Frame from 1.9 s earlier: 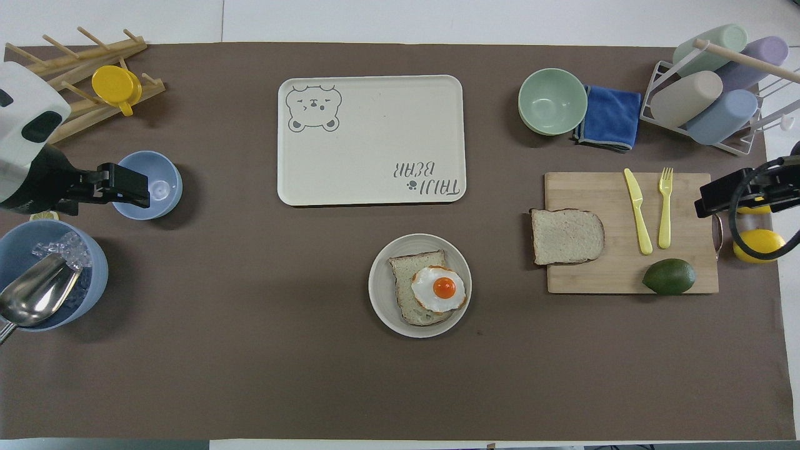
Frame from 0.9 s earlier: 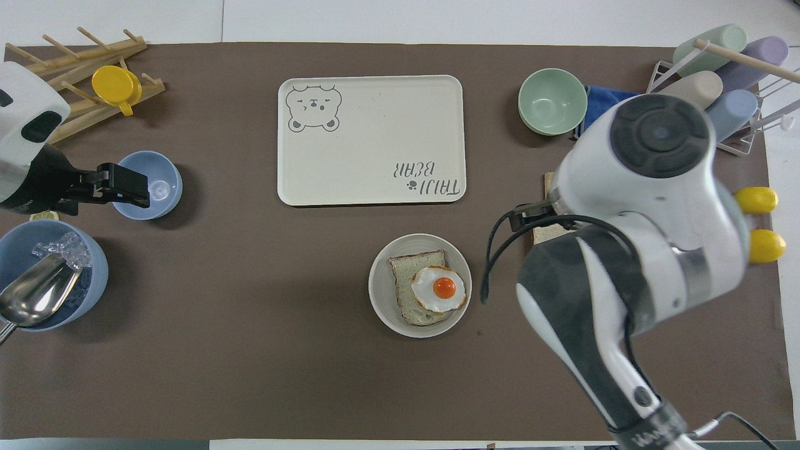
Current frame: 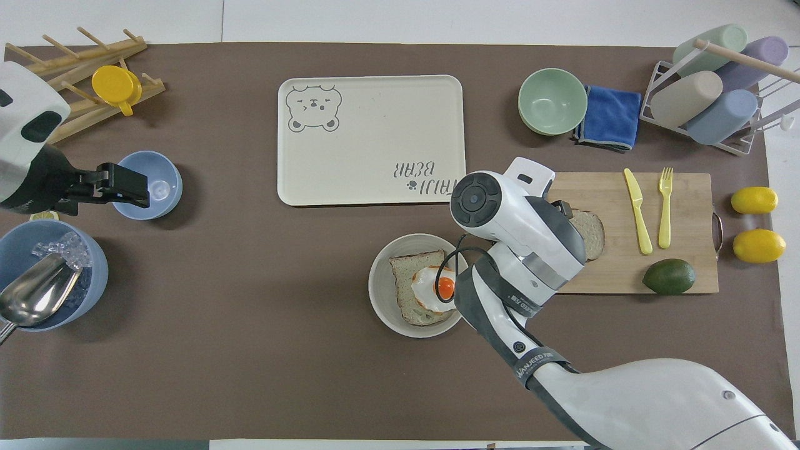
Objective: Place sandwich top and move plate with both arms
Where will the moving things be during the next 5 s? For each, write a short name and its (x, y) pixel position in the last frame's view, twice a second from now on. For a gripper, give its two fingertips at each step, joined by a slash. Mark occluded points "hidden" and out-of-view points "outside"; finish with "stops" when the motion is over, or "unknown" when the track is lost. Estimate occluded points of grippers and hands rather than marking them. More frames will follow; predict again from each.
plain bread slice: (568, 236) (568, 236) (571, 235) (518, 241) (476, 266) (447, 281) (439, 285) (432, 290) hidden (426, 294) (426, 294)
robot's left gripper: (142, 197)/(73, 206) (142, 197)/(73, 206) (142, 197)/(74, 206) (142, 197)/(74, 206) (142, 197)/(74, 206) (142, 197)/(74, 206) (142, 197)/(74, 206) (142, 198)/(74, 206) (142, 198)/(74, 206) (165, 201)/(104, 209) (266, 215)/(214, 221)
robot's right gripper: (556, 217)/(512, 231) (562, 227)/(520, 241) (560, 235)/(536, 244) (520, 239)/(512, 242) (454, 266)/(448, 268) (431, 283)/(426, 285) (420, 288)/(415, 290) (412, 294)/(405, 297) (438, 260)/(397, 270) (640, 216)/(574, 226) (722, 230)/(648, 235)

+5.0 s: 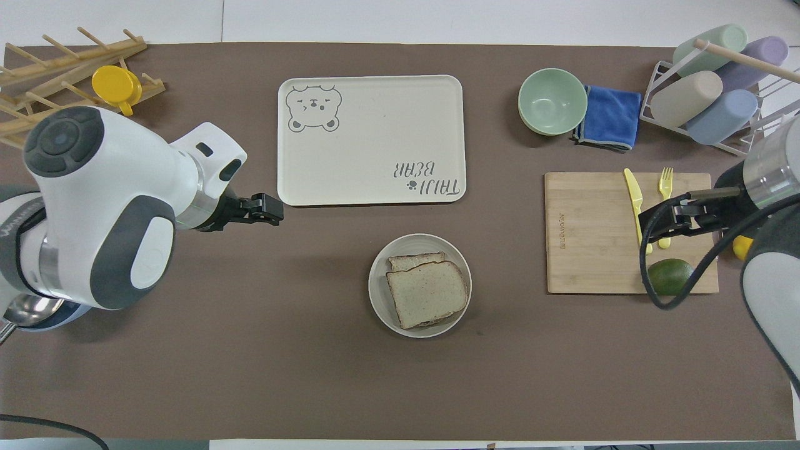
plain bread slice: (426, 294) (426, 294) (426, 294) (426, 294) (426, 294) (426, 294) (426, 294) (428, 292) (419, 278) (398, 216) (384, 157)
round white plate: (420, 285) (420, 285) (420, 285) (420, 285) (420, 285) (420, 285) (420, 285) (422, 284) (413, 270) (392, 211) (379, 154)
bread slice with fried egg: (422, 288) (422, 288) (422, 288) (422, 288) (422, 288) (422, 288) (423, 288) (425, 288) (415, 274) (395, 215) (381, 159)
robot's left gripper: (274, 216)/(222, 222) (304, 221)/(255, 226) (333, 243)/(286, 244) (369, 280)/(324, 278) (385, 298)/(346, 300) (384, 298)/(355, 302) (387, 294)/(365, 298) (379, 292)/(376, 292) (368, 280)/(366, 281) (343, 229)/(341, 230) (330, 164)/(328, 165)
robot's right gripper: (724, 230)/(650, 234) (745, 227)/(673, 227) (744, 227)/(672, 228) (741, 224)/(670, 224) (744, 223)/(673, 223) stops

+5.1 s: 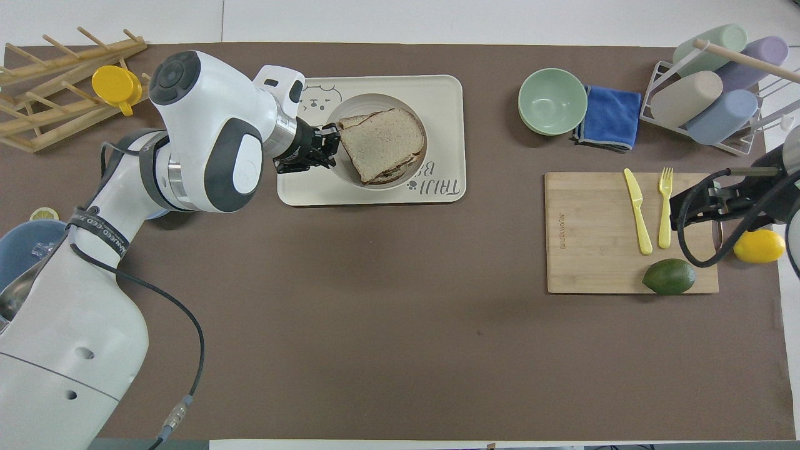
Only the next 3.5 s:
robot's left gripper: (330, 158)/(328, 160) (336, 151)/(334, 152) (336, 150)/(332, 152) (331, 127)/(294, 144) (253, 109)/(207, 127) (200, 123)/(145, 142) (147, 187)/(81, 195) (151, 219)/(85, 224)

